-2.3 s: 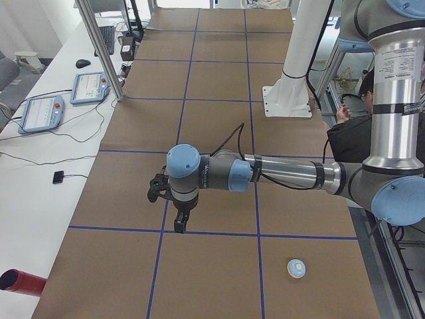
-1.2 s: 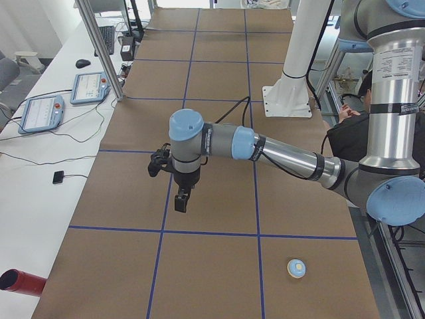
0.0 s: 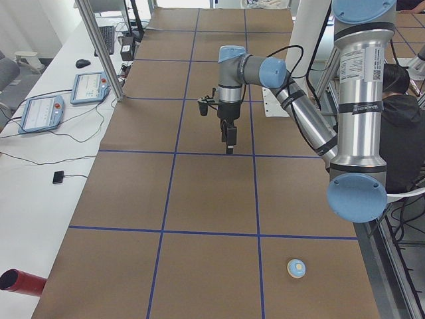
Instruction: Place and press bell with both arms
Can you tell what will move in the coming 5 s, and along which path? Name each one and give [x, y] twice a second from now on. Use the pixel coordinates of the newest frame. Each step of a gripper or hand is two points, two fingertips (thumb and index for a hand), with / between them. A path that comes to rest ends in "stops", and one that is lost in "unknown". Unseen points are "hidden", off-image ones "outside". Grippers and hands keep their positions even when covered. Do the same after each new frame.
human hand: outside outside outside [352, 107]/[348, 105] [352, 107]/[349, 105] [353, 109]/[349, 108] [356, 110]/[351, 110] [363, 107]/[359, 107] outside outside outside
robot's left gripper: [229, 154]/[225, 143] [249, 156]/[236, 151] [276, 170]/[256, 171] [286, 195]/[264, 196] [296, 228]/[274, 228] [298, 239]/[276, 239] [301, 251]/[278, 251] [302, 260]/[280, 260] [304, 265]/[281, 264] [305, 269]/[282, 269] [308, 270]/[285, 270]

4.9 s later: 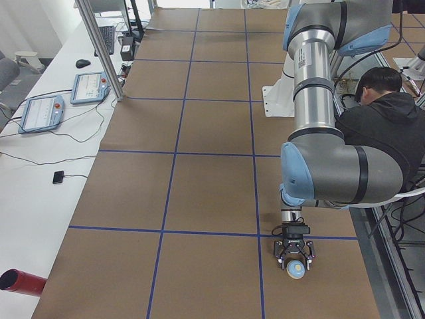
blue and white call bell: [296, 269] [298, 272] [300, 267] [300, 245] [294, 216] [273, 183] [227, 145] [209, 122] [191, 100] [186, 95] [185, 93]
robot's left gripper: [307, 270]/[284, 270] [307, 273]/[290, 273] [309, 275]/[291, 275] [312, 247]/[295, 247] [315, 219]/[298, 219] [279, 187]/[265, 185] [230, 149]/[221, 145] [202, 114]/[199, 109] [188, 103]/[188, 95] [182, 98]/[184, 91] [182, 97]/[185, 90]

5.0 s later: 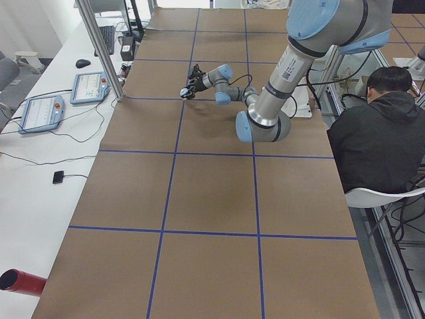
robot's left gripper: [182, 97]/[185, 90] [181, 99]/[183, 92] [182, 98]/[184, 91] [183, 99]/[185, 91] [182, 92]/[186, 82] [167, 88]/[172, 78] [152, 106]/[159, 96] [140, 145]/[151, 135] [138, 190]/[153, 177] [153, 219]/[169, 203] [169, 234]/[184, 217]
robot's right gripper: [212, 5]/[211, 1] [212, 5]/[211, 1] [212, 6]/[212, 2] [212, 6]/[212, 2] [213, 6]/[213, 2] [214, 7]/[214, 3] [205, 8]/[204, 3] [190, 19]/[191, 15] [187, 39]/[190, 34] [186, 60]/[188, 57] [187, 75]/[187, 75]

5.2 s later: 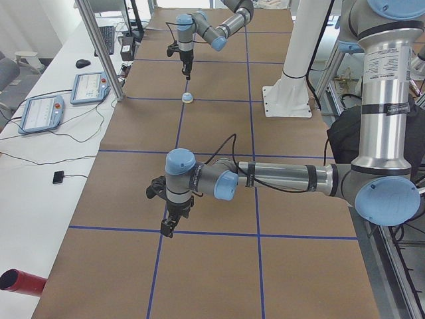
robot's left gripper: [170, 235]/[185, 218] [172, 236]/[187, 219] [173, 236]/[187, 219] [172, 236]/[187, 218] [173, 236]/[187, 219] [173, 237]/[187, 219] [173, 237]/[188, 219] [179, 237]/[193, 219] [184, 235]/[197, 214] [193, 222]/[205, 200] [199, 225]/[208, 203]
robot's right gripper: [187, 80]/[187, 80] [185, 88]/[185, 88] [183, 91]/[183, 91] [183, 93]/[183, 93] [184, 94]/[184, 94] [185, 94]/[185, 94] [182, 89]/[183, 88] [188, 65]/[191, 60] [196, 38]/[196, 31] [204, 21]/[203, 16] [218, 11]/[217, 7]

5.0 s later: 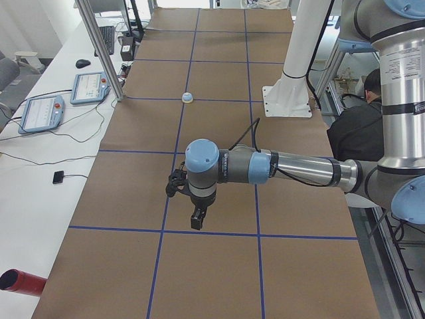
robot's left gripper: [199, 226]/[208, 203] [206, 231]/[212, 208] [206, 232]/[212, 208] [206, 232]/[212, 209] [204, 231]/[211, 208] [204, 231]/[211, 208] [204, 231]/[210, 208] [204, 231]/[210, 208] [204, 231]/[210, 208] [206, 233]/[212, 210] [206, 234]/[212, 210]
robot's right gripper: [219, 11]/[218, 7] [224, 8]/[224, 5] [225, 7]/[225, 4] [219, 6]/[219, 3] [215, 6]/[215, 2] [214, 5]/[213, 2] stops

